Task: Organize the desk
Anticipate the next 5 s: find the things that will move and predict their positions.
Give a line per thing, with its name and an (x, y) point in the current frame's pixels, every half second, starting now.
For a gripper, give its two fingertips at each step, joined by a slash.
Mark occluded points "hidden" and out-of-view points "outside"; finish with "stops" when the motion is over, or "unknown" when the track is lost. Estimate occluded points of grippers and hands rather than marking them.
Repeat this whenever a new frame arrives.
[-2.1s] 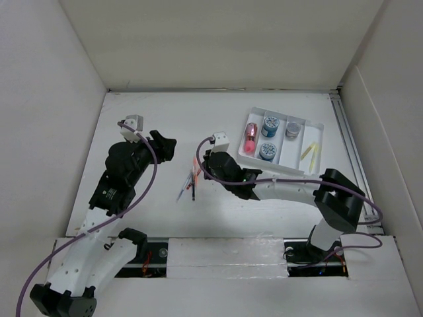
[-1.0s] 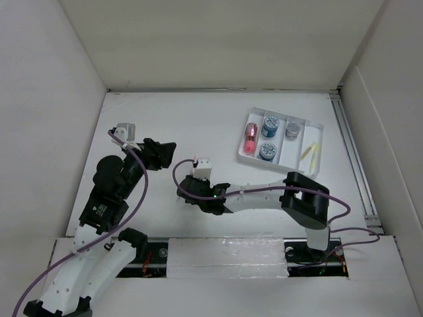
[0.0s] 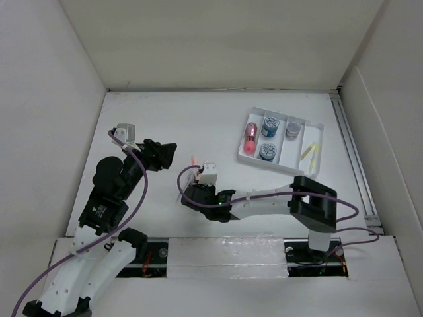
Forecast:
black pen: hidden (206, 162) hidden hidden (309, 153) stops
red pen: (196, 176) (196, 176) (196, 176) (196, 176) (196, 176) (196, 176) (196, 176) (204, 174) (253, 163) (304, 149) (308, 149)
orange highlighter pen: (194, 172) (194, 172) (192, 172) (185, 173) (179, 174) (173, 174) (167, 174) stops
blue and clear pen: (184, 185) (184, 185) (182, 184) (175, 183) (168, 181) (161, 179) (155, 177) stops
robot's left gripper: (160, 142)/(175, 143) (161, 143)/(176, 144) (163, 143)/(178, 144) (163, 143)/(178, 144) (163, 143)/(178, 144) (160, 142)/(173, 142) (151, 141)/(164, 140) (150, 141)/(163, 140) (152, 142)/(165, 141) stops
robot's right gripper: (196, 195)/(197, 195) (244, 161)/(245, 161) (302, 152)/(303, 152) (308, 151)/(309, 152) (313, 145)/(317, 153) (251, 145)/(251, 145) (192, 167)/(207, 167) (204, 167)/(204, 167) (259, 142)/(260, 142) (312, 148)/(312, 148) (314, 141)/(315, 142)

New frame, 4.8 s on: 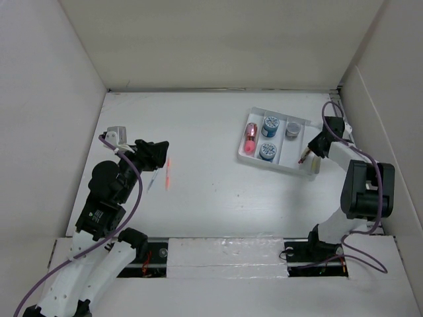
orange highlighter pen: (168, 174) (167, 174) (167, 174) (168, 174) hidden hidden hidden (305, 146) (310, 152) (314, 159) (314, 159)
robot's left gripper: (153, 142)/(167, 141) (153, 142)/(167, 141) (153, 142)/(166, 141) (140, 144)/(152, 140) (137, 144)/(150, 140) (137, 145)/(149, 141) (139, 145)/(151, 141) (140, 145)/(153, 141) (142, 144)/(154, 141) (144, 144)/(156, 141) (137, 145)/(148, 141)
robot's right gripper: (312, 148)/(312, 149) (311, 133)/(321, 143) (274, 121)/(275, 121) (174, 176)/(181, 174) (163, 172)/(175, 169) (171, 172)/(173, 171) (210, 173)/(210, 173) (297, 143)/(297, 143) (312, 149)/(312, 149) (310, 136)/(316, 147) (188, 151)/(196, 151)

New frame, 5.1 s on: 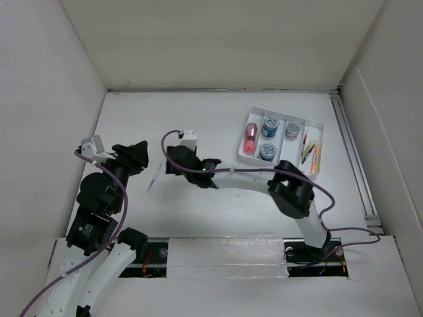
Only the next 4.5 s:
blue and clear pen: (155, 176) hidden hidden hidden (302, 147) (305, 152) (309, 149) hidden hidden (309, 149)
robot's left gripper: (133, 145)/(144, 141) (126, 145)/(137, 141) (128, 146)/(138, 142) (129, 146)/(139, 142) (133, 144)/(145, 141) (136, 143)/(148, 141) (137, 143)/(150, 140) (142, 142)/(158, 139) (141, 143)/(157, 143) unknown
robot's right gripper: (168, 162)/(182, 161) (152, 175)/(168, 172) (163, 172)/(169, 171) (218, 179)/(218, 179) (299, 145)/(299, 145) (307, 147)/(307, 147) (310, 135)/(315, 147) (268, 124)/(277, 129) (212, 194)/(213, 191) unknown

